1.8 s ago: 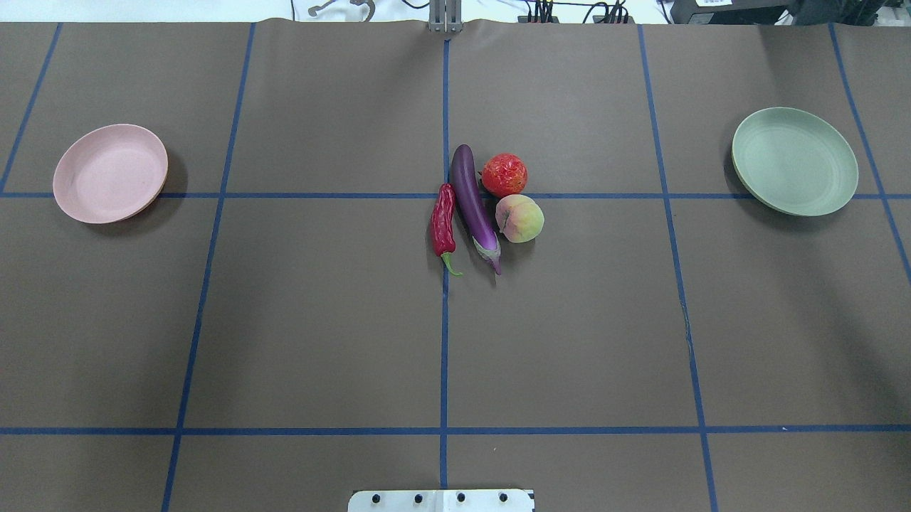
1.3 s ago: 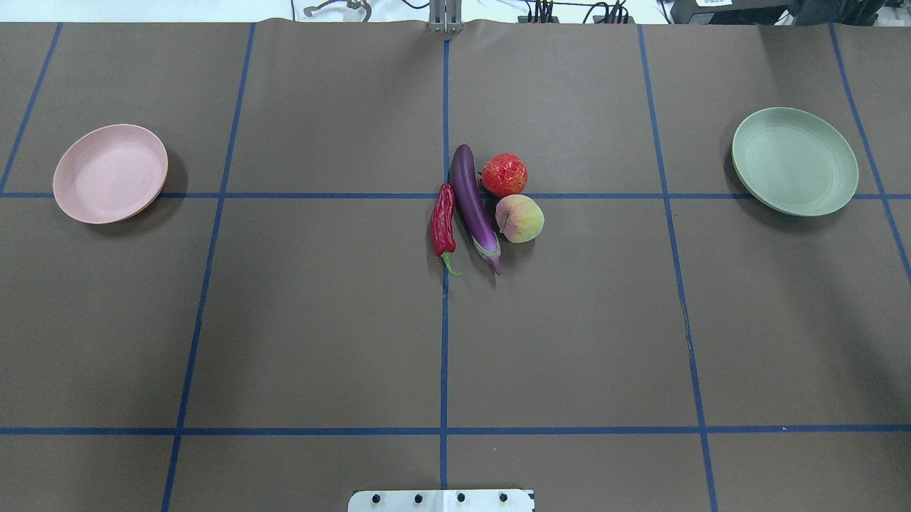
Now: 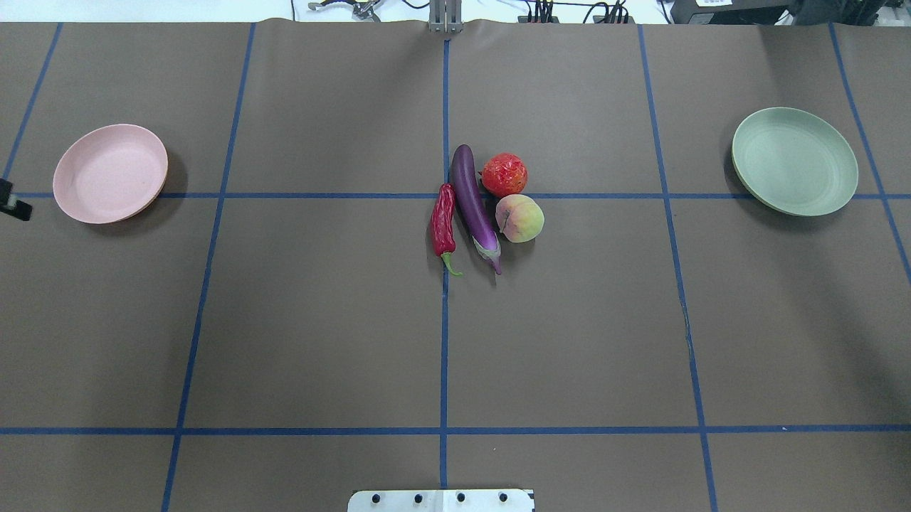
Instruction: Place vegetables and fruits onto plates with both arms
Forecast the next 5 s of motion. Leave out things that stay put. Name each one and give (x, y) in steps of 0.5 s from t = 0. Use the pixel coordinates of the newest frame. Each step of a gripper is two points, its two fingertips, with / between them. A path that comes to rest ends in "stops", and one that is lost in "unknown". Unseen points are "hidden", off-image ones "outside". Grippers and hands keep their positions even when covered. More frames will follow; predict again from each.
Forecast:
red chili pepper: (444, 225) (444, 225) (444, 225) (444, 225) (444, 225) (444, 225) (444, 220) (365, 198) (240, 175) (179, 165) (181, 165)
robot's left gripper: outside/(27, 215) (180, 229)/(233, 224) (320, 251)/(374, 250) (389, 246)/(441, 247) (408, 239)/(458, 241) (414, 243)/(459, 245) (427, 247)/(452, 248) (382, 221)/(400, 218) (222, 203)/(240, 199) (176, 196)/(194, 192) (176, 196)/(195, 192)
robot's right gripper: outside outside outside (862, 199)/(909, 195) (817, 200)/(865, 199) (805, 208)/(853, 207) (760, 206)/(809, 208) (653, 208)/(707, 216) (540, 216)/(593, 236) (513, 212)/(561, 232) (513, 210)/(560, 230)

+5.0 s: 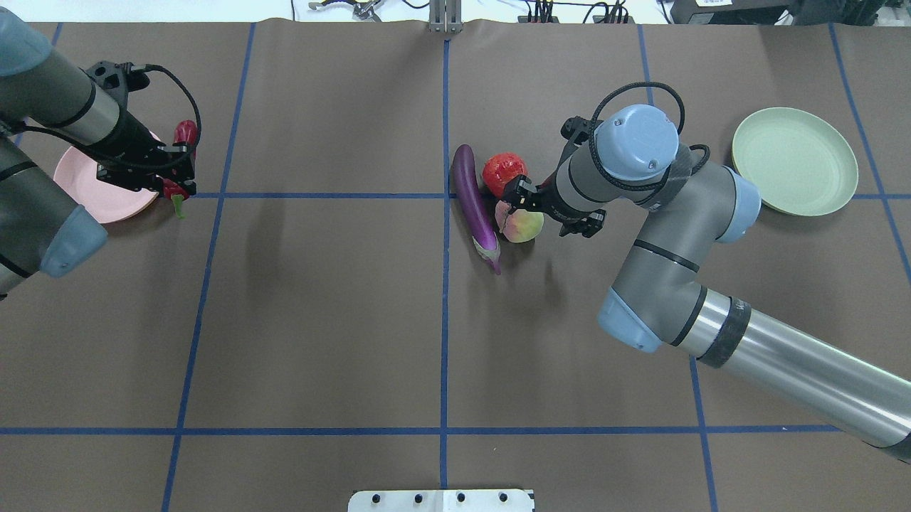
red chili pepper: (181, 165) (182, 165) (182, 165) (183, 165) (184, 165) (167, 150) (106, 146) (90, 162) (98, 169) stops
yellow-pink peach: (520, 219) (520, 219) (520, 219) (520, 219) (518, 218) (521, 209) (570, 175) (656, 136) (725, 131) (781, 144) (836, 157)
red pomegranate: (504, 175) (504, 175) (504, 175) (504, 175) (505, 174) (512, 168) (519, 152) stops
robot's left gripper: (176, 196)/(195, 192) (178, 196)/(196, 192) (179, 196)/(198, 192) (179, 196)/(198, 192) (180, 195)/(198, 191) (171, 186)/(190, 182) (87, 173)/(106, 171) (72, 175)/(93, 174) (114, 152)/(158, 146) (254, 165)/(304, 154) (376, 199)/(427, 188)
robot's right gripper: (513, 210)/(559, 230) (505, 204)/(552, 224) (498, 204)/(544, 223) (495, 210)/(542, 229) (493, 210)/(539, 229) (499, 208)/(538, 224) (546, 165)/(586, 184) (636, 127)/(676, 145) (729, 114)/(771, 125) (798, 134)/(842, 140) (818, 147)/(869, 151)

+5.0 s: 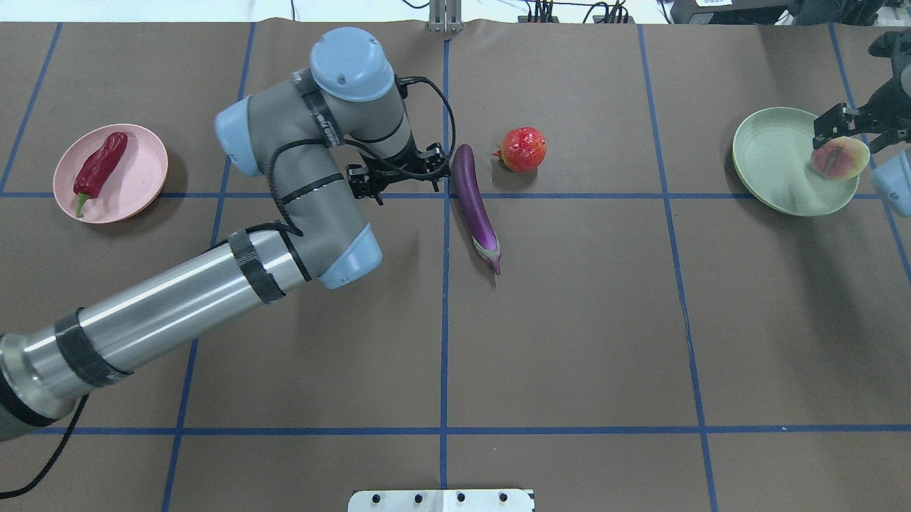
purple eggplant: (474, 208) (474, 208) (474, 208) (475, 208) (480, 194) (403, 166) (321, 158) (299, 160) stops
robot's left gripper: (382, 201)/(433, 189) (436, 221)/(486, 209) (448, 230)/(497, 219) (456, 236)/(496, 228) (474, 234)/(492, 229) (411, 190)/(429, 183) (309, 194)/(327, 189) (296, 195)/(314, 191) stops
robot's right gripper: (816, 146)/(867, 149) (757, 130)/(806, 136) (674, 131)/(722, 143) (641, 140)/(688, 153) (619, 138)/(666, 151) (570, 125)/(618, 140) (520, 129)/(565, 149) (507, 131)/(548, 159) (503, 141)/(542, 169) stops

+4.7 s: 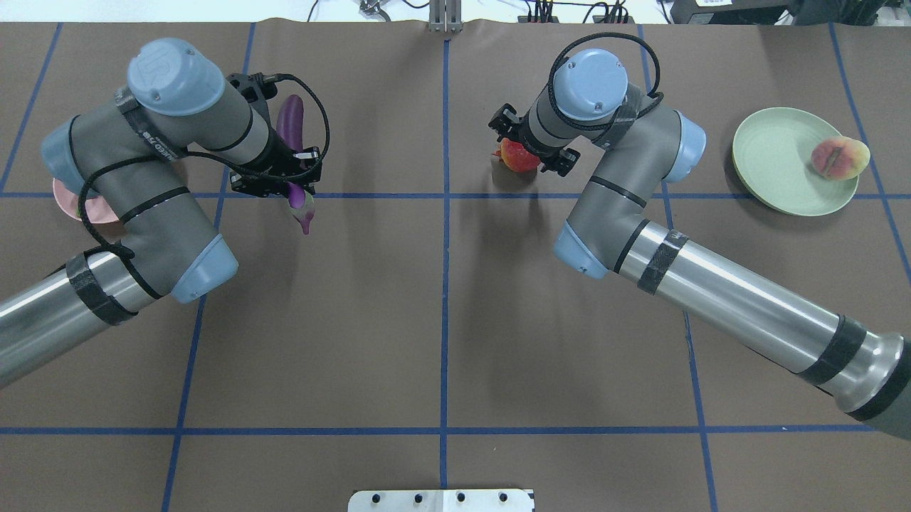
purple eggplant: (296, 162) (292, 159) (288, 156) (283, 154) (185, 171) (129, 191) (121, 189) (113, 186) stops
red pomegranate: (522, 149) (524, 145) (525, 141) (527, 137) (595, 111) (672, 96) (732, 116) (792, 138) (793, 159) (792, 175) (787, 181)
robot's left gripper: (295, 196)/(312, 192) (296, 197)/(313, 192) (296, 198)/(313, 193) (278, 190)/(295, 185) (175, 202)/(194, 199) (124, 223)/(143, 220) (92, 215)/(139, 207) (80, 184)/(135, 169) (81, 170)/(137, 153) stops
robot's right gripper: (503, 139)/(543, 166) (504, 138)/(543, 165) (505, 140)/(540, 164) (512, 125)/(545, 148) (571, 93)/(605, 117) (653, 85)/(688, 107) (724, 86)/(760, 106) (774, 128)/(812, 144) (787, 150)/(833, 166) (778, 141)/(826, 156) (784, 129)/(831, 143)

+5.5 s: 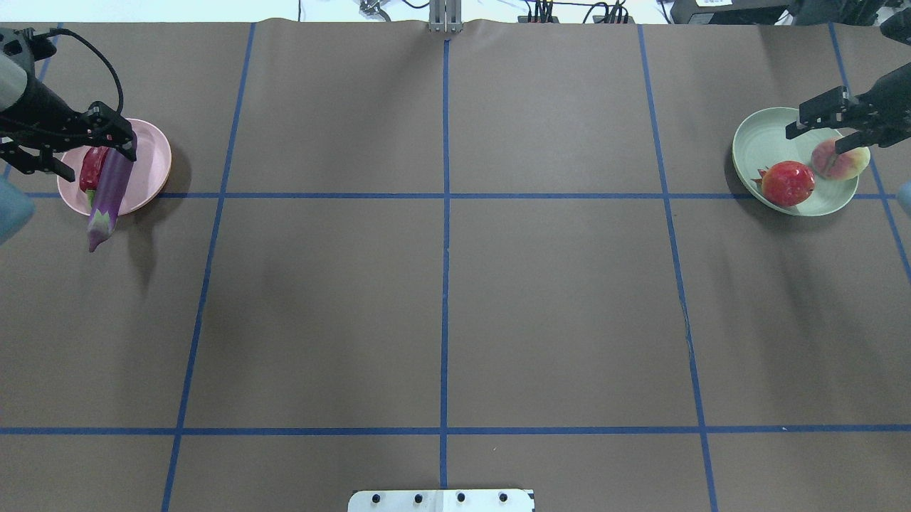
robot's left gripper: (77, 177)/(134, 159) (79, 175)/(136, 159) (77, 172)/(134, 162) (51, 165)/(107, 167) (5, 157)/(60, 165) outside outside outside outside outside outside
robot's right gripper: (789, 134)/(835, 147) (793, 133)/(839, 146) (802, 135)/(848, 145) (817, 146)/(862, 151) (849, 154)/(895, 152) (876, 160)/outside (908, 163)/outside outside outside stops

